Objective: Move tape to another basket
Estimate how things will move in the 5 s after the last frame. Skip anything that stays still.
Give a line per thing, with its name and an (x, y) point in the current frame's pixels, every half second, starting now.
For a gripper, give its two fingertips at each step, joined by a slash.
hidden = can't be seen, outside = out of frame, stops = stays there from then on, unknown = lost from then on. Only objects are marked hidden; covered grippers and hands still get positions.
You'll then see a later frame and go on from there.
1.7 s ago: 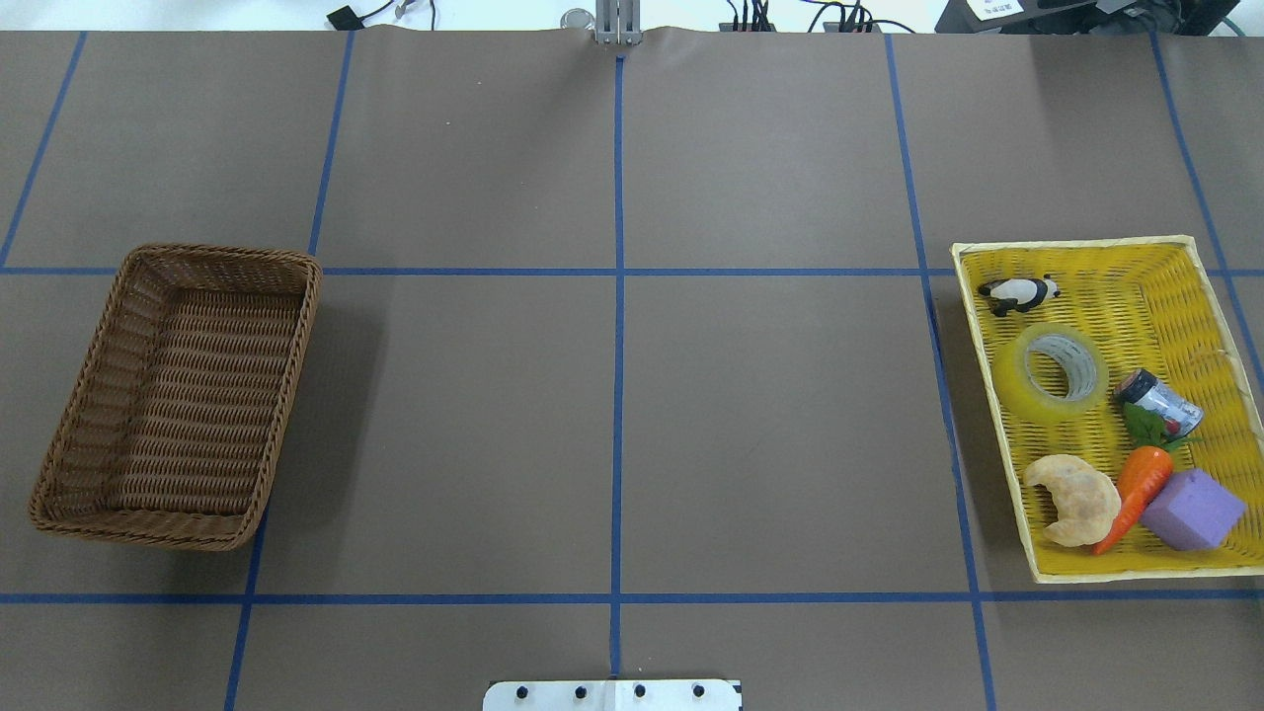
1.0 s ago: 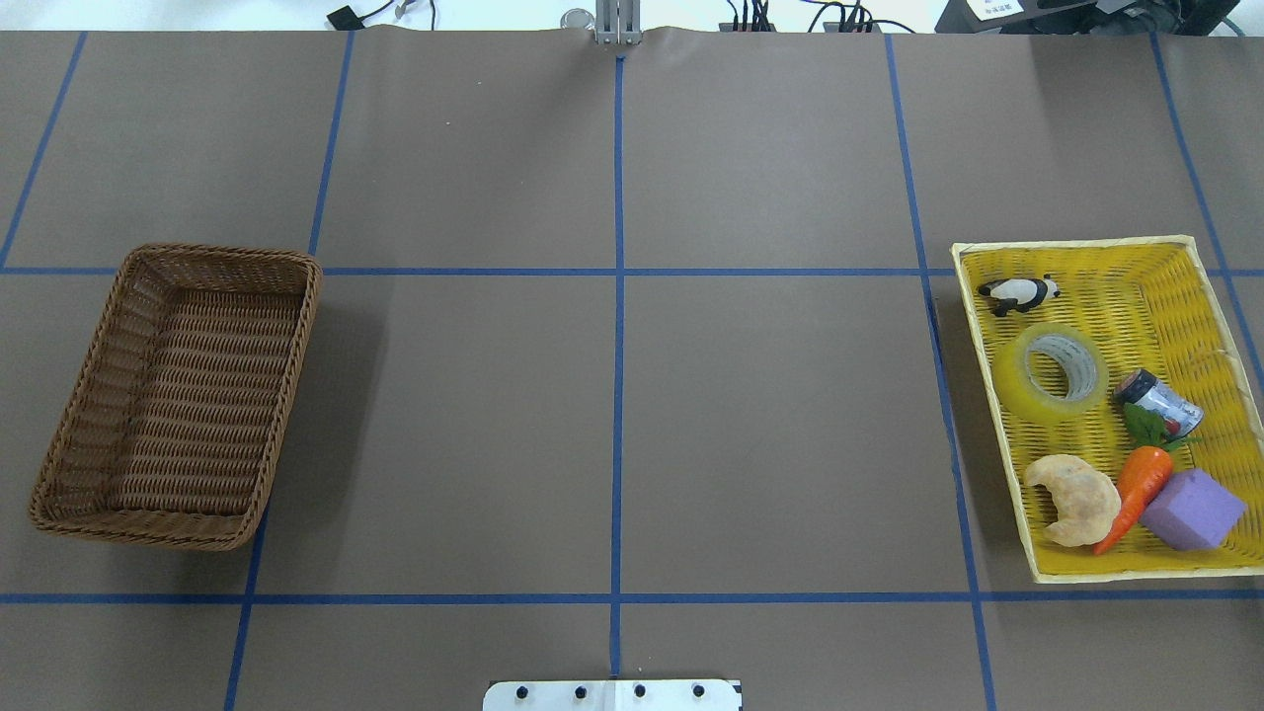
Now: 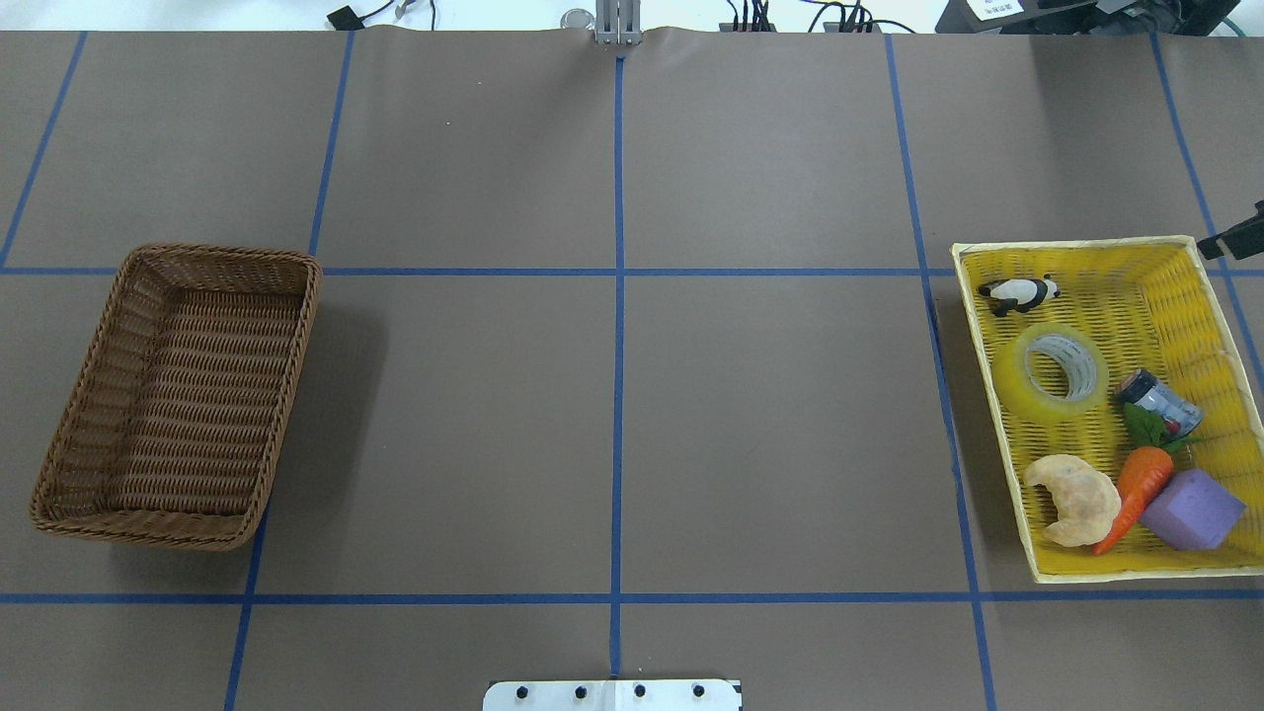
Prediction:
yellowish tape roll: (1051, 373) (1051, 373) (1051, 373) (1050, 372) (1045, 363) (1069, 287) (1024, 177) (905, 98) (812, 106) (719, 113) (657, 122)
robot's left gripper: outside outside outside outside outside outside outside outside outside (92, 53)/(159, 54) (327, 105)/(391, 98)
robot's right gripper: (1201, 252)/(1254, 216) (1092, 311)/(1139, 280) (1061, 350)/(1104, 321) (1059, 358)/(1078, 345) (1061, 351)/(1072, 343) (1088, 280)/(1099, 272) (1053, 158)/(1065, 151) (920, 89)/(935, 85) (784, 88)/(801, 85) (723, 106)/(741, 104) (689, 122)/(706, 119)

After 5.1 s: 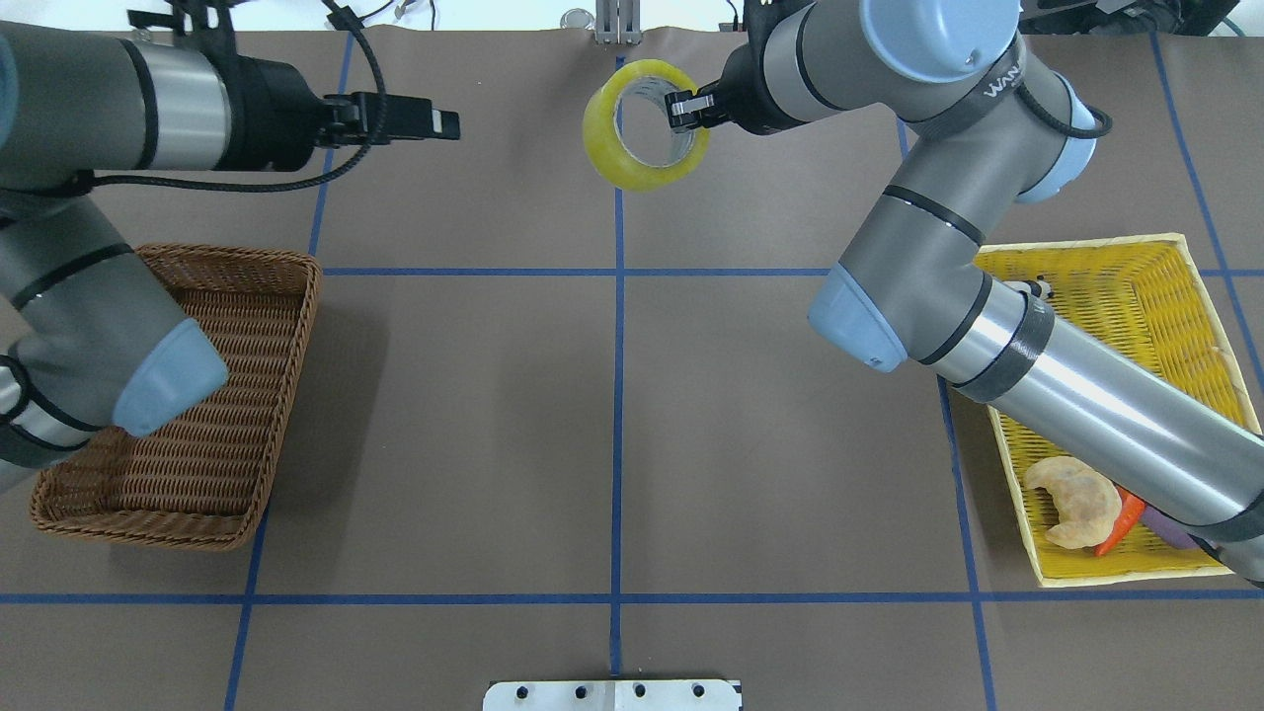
yellowish tape roll: (646, 124) (585, 138) (568, 151) (557, 163) (547, 176) (546, 177) (539, 180) (529, 183) (502, 195) (390, 216) (233, 227)
robot's left gripper: (387, 128)/(451, 124) (481, 159)/(537, 164) (488, 161)/(543, 166) (487, 161)/(542, 165) (492, 163)/(544, 164) (509, 164)/(541, 164) (507, 164)/(539, 163) (503, 165)/(533, 162) (473, 184)/(501, 175) (365, 218)/(388, 199) (203, 226)/(222, 203)
robot's right gripper: (675, 124)/(693, 120) (618, 133)/(635, 129) (589, 157)/(606, 152) (585, 168)/(602, 163) (578, 170)/(596, 165) (562, 191)/(619, 178) (568, 199)/(646, 181) (681, 122)/(757, 113) (863, 37)/(937, 33) (1034, 11)/(1108, 7) (1205, 41)/outside

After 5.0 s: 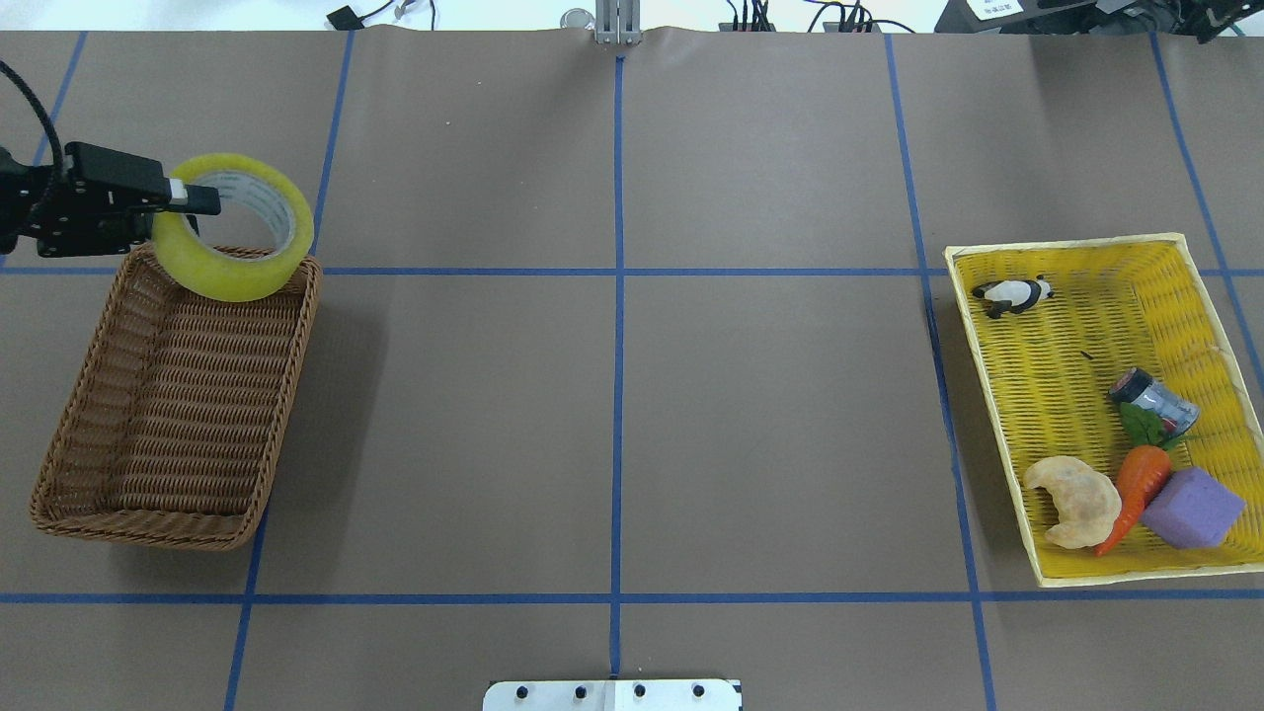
yellowish tape roll: (233, 227) (178, 270) (140, 304) (148, 316) (157, 328) (164, 337) stops
robot's left gripper: (203, 226)/(222, 203) (150, 266)/(164, 248) (118, 297)/(129, 283) (117, 299)/(129, 285) (127, 315)/(142, 302) (111, 323)/(134, 306) (96, 280)/(116, 264) outside/(31, 169) outside outside outside
robot's right gripper: (1205, 41)/outside outside outside outside outside outside outside outside outside outside outside

